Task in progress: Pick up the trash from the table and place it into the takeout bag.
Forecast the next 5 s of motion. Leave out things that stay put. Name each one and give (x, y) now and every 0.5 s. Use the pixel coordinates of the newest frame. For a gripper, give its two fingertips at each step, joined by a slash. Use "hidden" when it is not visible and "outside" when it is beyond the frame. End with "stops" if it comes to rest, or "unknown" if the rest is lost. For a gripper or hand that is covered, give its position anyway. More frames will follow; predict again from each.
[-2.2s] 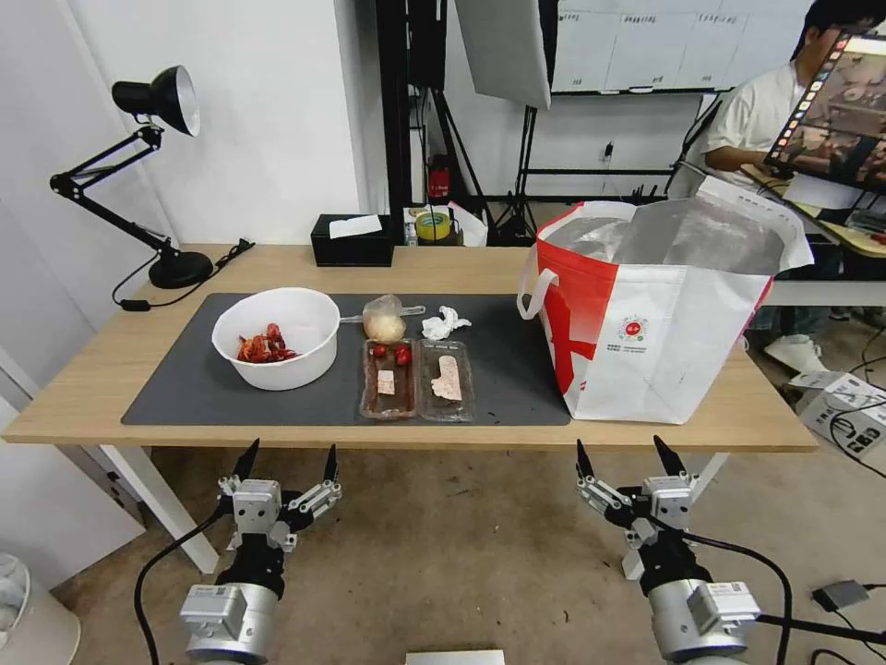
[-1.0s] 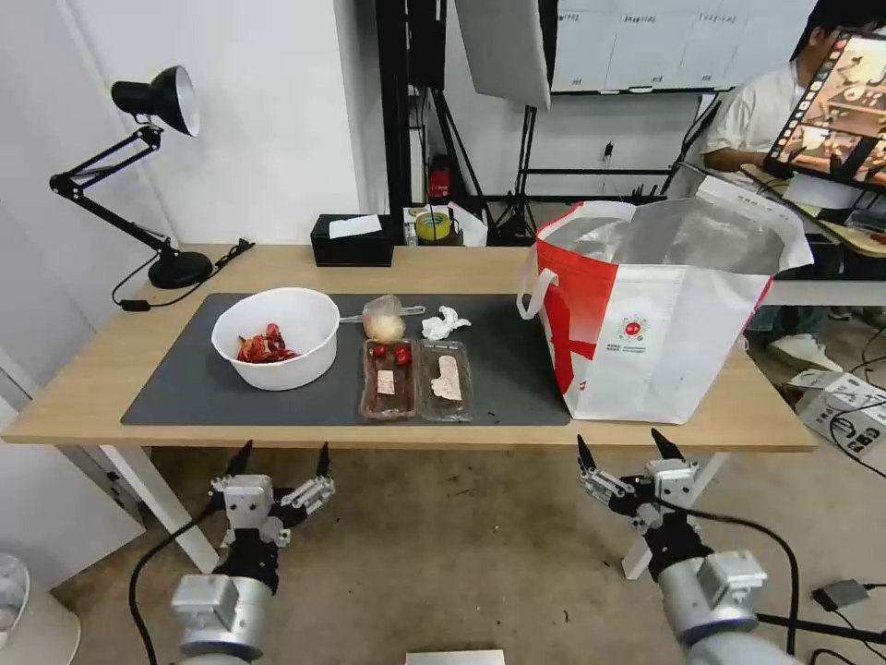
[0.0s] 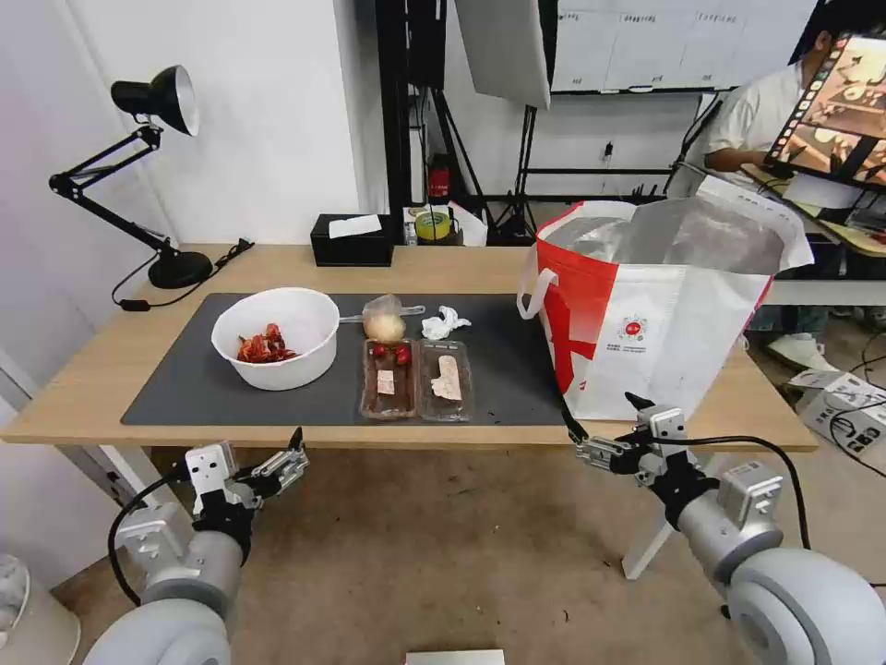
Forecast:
robot's left gripper: (231, 447)/(299, 429) (231, 445)/(299, 427) (231, 447)/(299, 429) (228, 445)/(297, 428) (217, 449)/(286, 432) (211, 451)/(280, 433) (204, 461)/(273, 440) (198, 466)/(268, 445) (195, 468)/(265, 446) stops
robot's right gripper: (628, 398)/(565, 416) (626, 398)/(563, 416) (596, 393)/(538, 407) (538, 401)/(493, 396) (497, 405)/(464, 378) (469, 407)/(434, 373) (444, 422)/(408, 384) (434, 425)/(399, 384) stops

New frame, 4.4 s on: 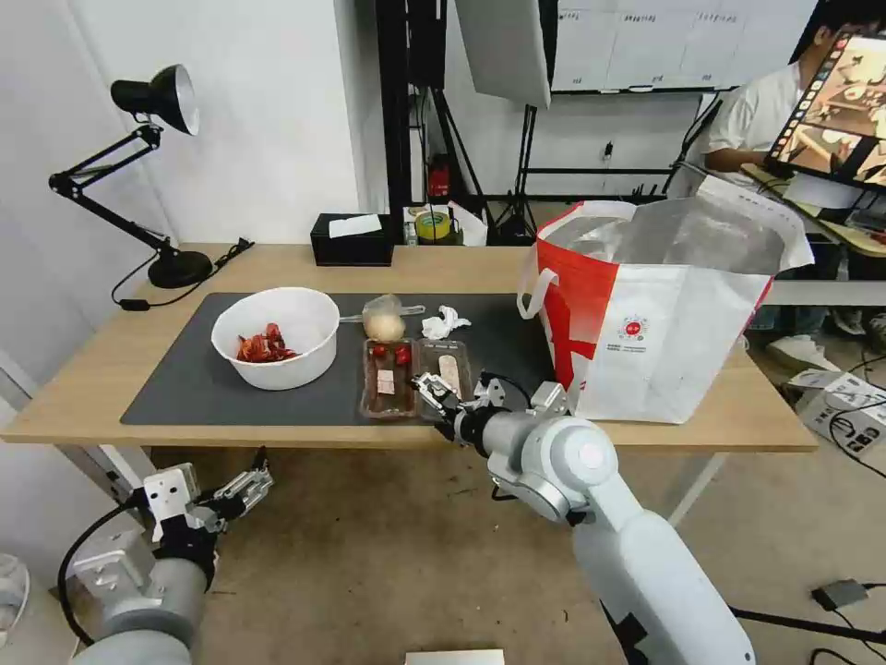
robot's right gripper: (437, 427)/(407, 383) (434, 427)/(404, 382) (434, 427)/(405, 382) (427, 427)/(399, 382) (427, 426)/(400, 380) (428, 425)/(402, 378) (426, 424)/(400, 378) (430, 423)/(404, 377) (430, 421)/(405, 375) (437, 414)/(410, 370) (450, 409)/(416, 373)

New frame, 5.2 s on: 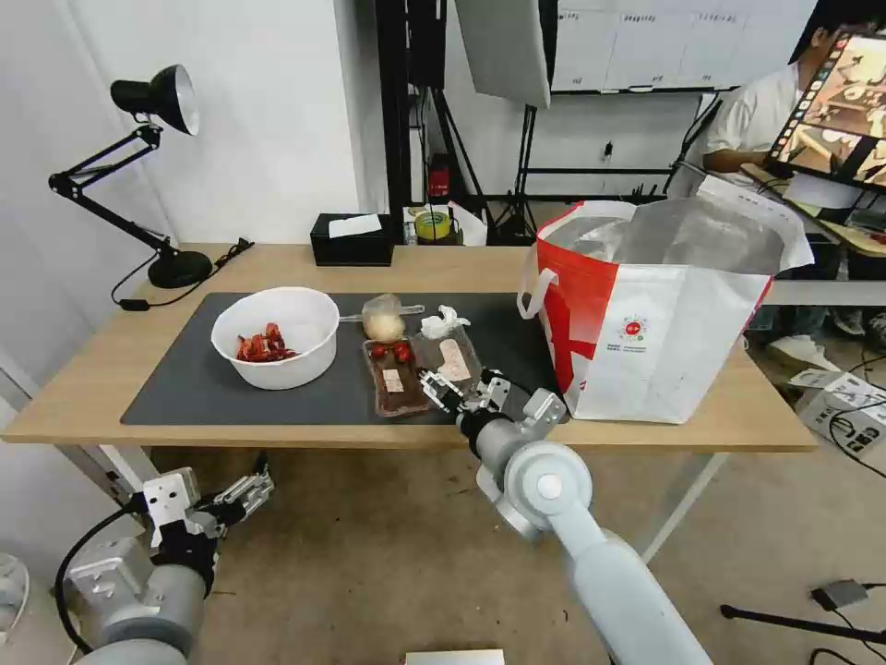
clear plastic clamshell food container: (422, 371) (422, 369) (413, 370) (404, 372) (399, 373) stops
robot's left gripper: (193, 473)/(265, 452) (192, 473)/(264, 451) (190, 473)/(263, 452) (184, 472)/(258, 450) (178, 473)/(252, 450) (178, 472)/(253, 449) (178, 469)/(253, 446) (181, 462)/(255, 441) (191, 460)/(263, 439) (206, 446)/(275, 426) (232, 420)/(295, 403)
robot's right gripper: (454, 404)/(418, 372) (462, 391)/(418, 369) (460, 377)/(413, 360) (440, 363)/(394, 346) (412, 384)/(371, 355) (420, 363)/(377, 339) (405, 302)/(382, 309) (391, 326)/(390, 326) (398, 338)/(398, 338) (393, 348)/(392, 348) (391, 349)/(391, 349)

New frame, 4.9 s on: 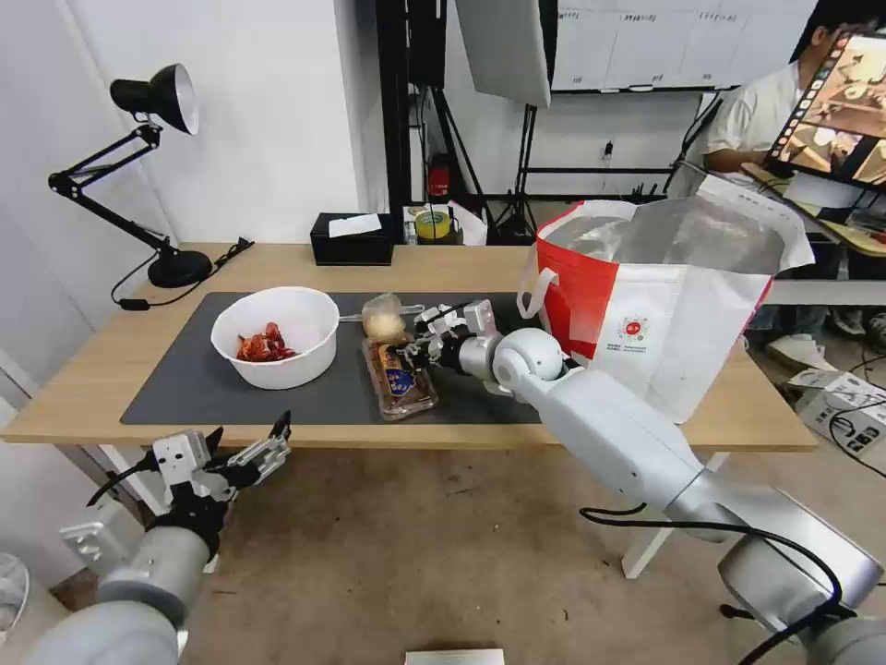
robot's left gripper: (226, 427)/(290, 410) (270, 397)/(323, 383) (295, 399)/(343, 383) (303, 398)/(349, 381) (313, 403)/(356, 381) (329, 404)/(365, 375) (340, 403)/(376, 376) (353, 403)/(390, 376) (358, 404)/(395, 379) stops

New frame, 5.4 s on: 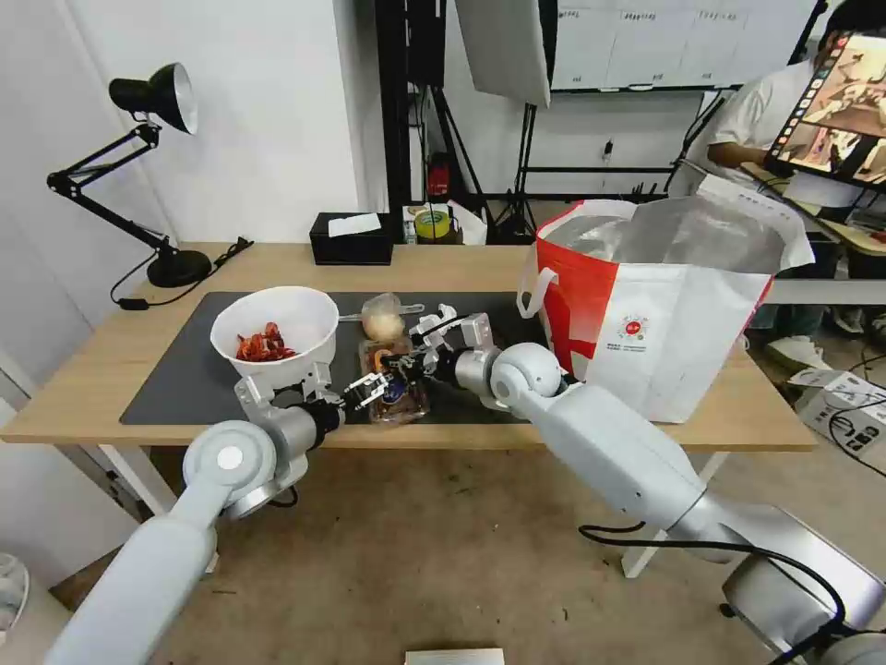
clear plastic clamshell food container: (393, 380) (395, 380) (394, 377) (393, 375) (389, 366) (386, 351) (397, 310) (417, 265) (480, 216) (554, 192) (584, 192)
robot's left gripper: (364, 400)/(399, 374) (377, 394)/(394, 381) (385, 390)/(386, 390) (383, 388)/(383, 388) (377, 381)/(377, 381) (373, 364)/(374, 364) (385, 320)/(385, 319) (396, 288)/(396, 288) (468, 230)/(469, 230) (545, 202)/(545, 202) (588, 186)/(588, 186)
robot's right gripper: (384, 361)/(384, 362) (384, 361)/(384, 361) (383, 360)/(383, 360) (386, 339)/(385, 339) (430, 332)/(430, 332) (482, 374)/(482, 374) (518, 378)/(518, 378) (561, 394)/(531, 408) (596, 405)/(536, 424) (597, 410)/(537, 430) (591, 414)/(531, 436)

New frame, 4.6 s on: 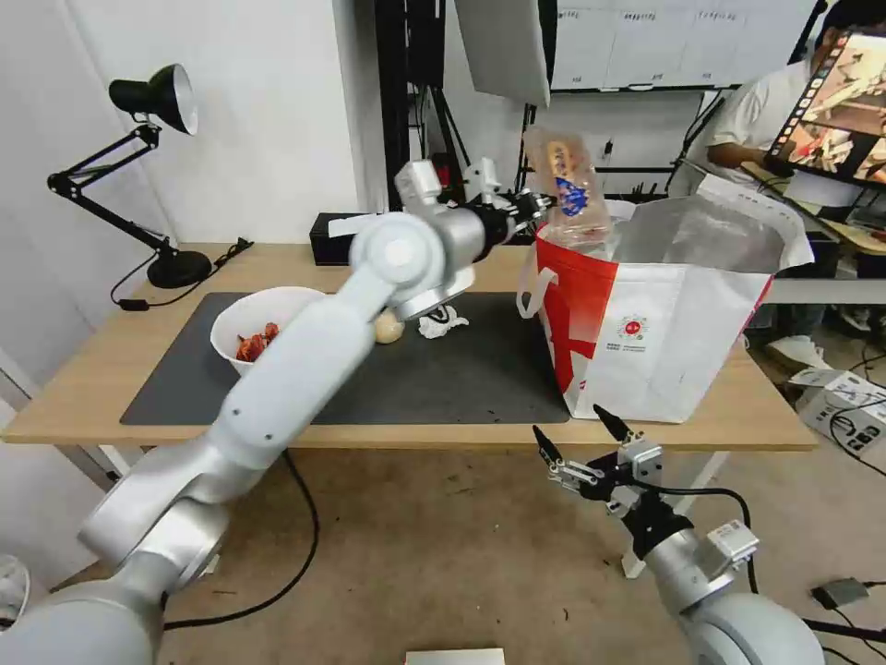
clear plastic clamshell food container: (569, 188) (588, 193) (604, 197) hidden hidden hidden hidden hidden hidden hidden hidden
robot's left gripper: (555, 201)/(555, 200) (594, 192)/(594, 192) (597, 217)/(598, 217) (613, 237)/(613, 237) (595, 248)/(631, 243) (561, 235)/(627, 223) (523, 222)/(587, 206) (414, 246)/(471, 242) (348, 275)/(405, 286) (325, 303)/(383, 318) (243, 370)/(306, 377)
robot's right gripper: (596, 410)/(536, 431) (590, 415)/(530, 436) (589, 418)/(529, 439) (589, 418)/(530, 439) (588, 417)/(528, 439) (587, 416)/(527, 437) (590, 409)/(530, 429) (589, 400)/(528, 418) (586, 397)/(526, 415) (624, 391)/(559, 406) (634, 400)/(567, 413)

